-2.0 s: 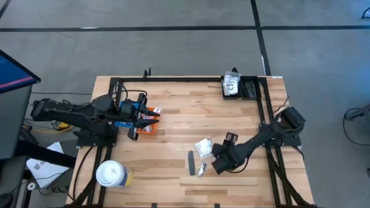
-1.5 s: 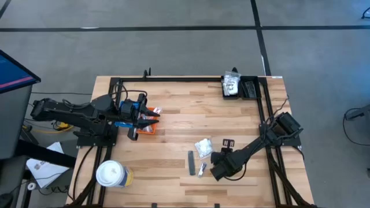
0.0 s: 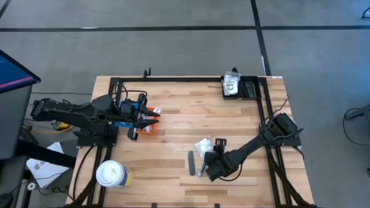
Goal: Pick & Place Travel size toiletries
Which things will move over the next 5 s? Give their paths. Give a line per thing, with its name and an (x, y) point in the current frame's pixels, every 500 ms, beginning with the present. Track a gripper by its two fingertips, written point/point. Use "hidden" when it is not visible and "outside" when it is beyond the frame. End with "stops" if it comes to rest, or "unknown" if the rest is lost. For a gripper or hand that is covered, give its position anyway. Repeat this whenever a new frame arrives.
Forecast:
clear bag of white toiletries: (205, 148) (206, 144) (215, 135) (228, 95) (230, 87) (230, 86) (230, 86) (230, 87) stops
robot's right gripper: (213, 155)/(214, 149) (213, 150)/(213, 150) (224, 129)/(225, 129) (242, 98)/(242, 98) (239, 85)/(239, 85) (237, 83)/(237, 83) (242, 89)/(242, 89) (239, 81)/(239, 81) (235, 85)/(235, 85) (234, 87)/(235, 85) (229, 91)/(232, 84)

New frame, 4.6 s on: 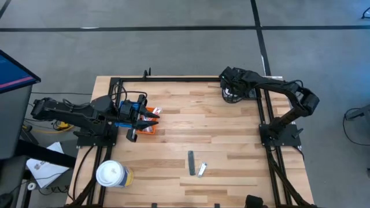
robot's left gripper: (160, 118)/(159, 122) (160, 118)/(159, 122) (160, 118)/(159, 122) (160, 118)/(159, 122) (160, 118)/(159, 122) (160, 118)/(159, 122) (160, 118)/(159, 123) (161, 118)/(160, 123) (158, 134)/(156, 138) (169, 155)/(169, 156) (181, 160)/(181, 160)
robot's right gripper: (233, 88)/(234, 84) (229, 93)/(232, 88) (234, 92)/(234, 92) (233, 97)/(233, 97) (233, 88)/(233, 88) (217, 89)/(217, 89) (203, 118)/(203, 118) (198, 139)/(198, 139) (191, 149)/(191, 149) (192, 146)/(192, 146) (195, 145)/(195, 145)

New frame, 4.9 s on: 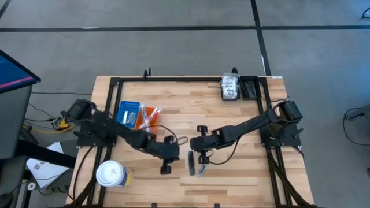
robot's left gripper: (179, 159)/(179, 159) (185, 159)/(185, 159) (187, 159)/(187, 159) (190, 161)/(190, 161) (189, 161)/(189, 161) (188, 160)/(188, 160) (190, 160)/(190, 160) (190, 162)/(190, 162) stops
robot's right gripper: (193, 146)/(193, 146) (198, 149)/(198, 149) (200, 160)/(199, 156) (199, 162)/(198, 155) (198, 162)/(197, 156) (198, 165)/(199, 159) stops

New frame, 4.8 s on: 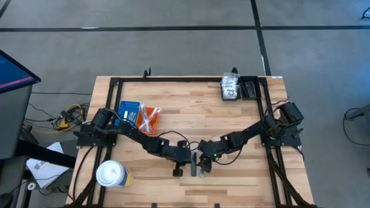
wrapped black comb: (194, 164) (194, 164) (195, 164) (195, 163) (195, 161) (195, 159) (196, 154) (196, 149) hidden hidden hidden
robot's left gripper: (191, 163)/(191, 163) (191, 162)/(191, 162) (192, 162)/(192, 162) (190, 163)/(190, 163) (190, 161)/(190, 161) (193, 156)/(193, 156) (196, 149)/(196, 149) (197, 157)/(197, 157) (191, 153)/(191, 153) (191, 155)/(191, 155) (192, 156)/(192, 156)
robot's right gripper: (197, 165)/(200, 159) (197, 164)/(199, 158) (197, 164)/(199, 158) (198, 164)/(200, 158) (196, 163)/(199, 157) (195, 160)/(198, 155) (196, 156)/(200, 151) (198, 151)/(198, 151) (205, 137)/(205, 137) (246, 102)/(246, 102) (255, 89)/(255, 89)

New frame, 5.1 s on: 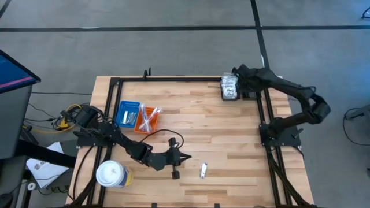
robot's right gripper: (253, 87)/(253, 87) (250, 89)/(250, 89) (249, 90)/(251, 89) (245, 94)/(252, 90) (233, 128)/(237, 122) (226, 157)/(226, 150) (219, 168)/(218, 166) (212, 173)/(211, 171) (205, 177)/(201, 170) stops

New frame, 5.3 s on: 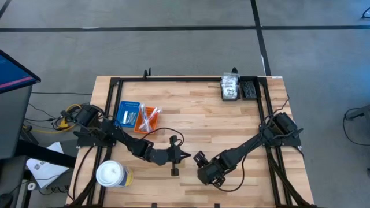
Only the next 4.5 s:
silver nail clipper: hidden hidden hidden hidden hidden hidden hidden (197, 149) (193, 149) (189, 153)
robot's left gripper: (191, 155)/(191, 155) (191, 155)/(191, 155) (191, 155)/(191, 155) (191, 155)/(191, 155) (191, 155)/(191, 155) (191, 155)/(191, 155) (191, 155)/(191, 155) (191, 156)/(191, 156) (187, 153)/(187, 153) (173, 154)/(173, 154)
robot's right gripper: (205, 175)/(199, 168) (205, 178)/(200, 171) (204, 178)/(199, 171) (204, 178)/(199, 172) (203, 177)/(201, 175) (201, 174)/(201, 173) (203, 159)/(203, 159) (198, 148)/(198, 148) (194, 147)/(194, 147) (189, 154)/(189, 154)

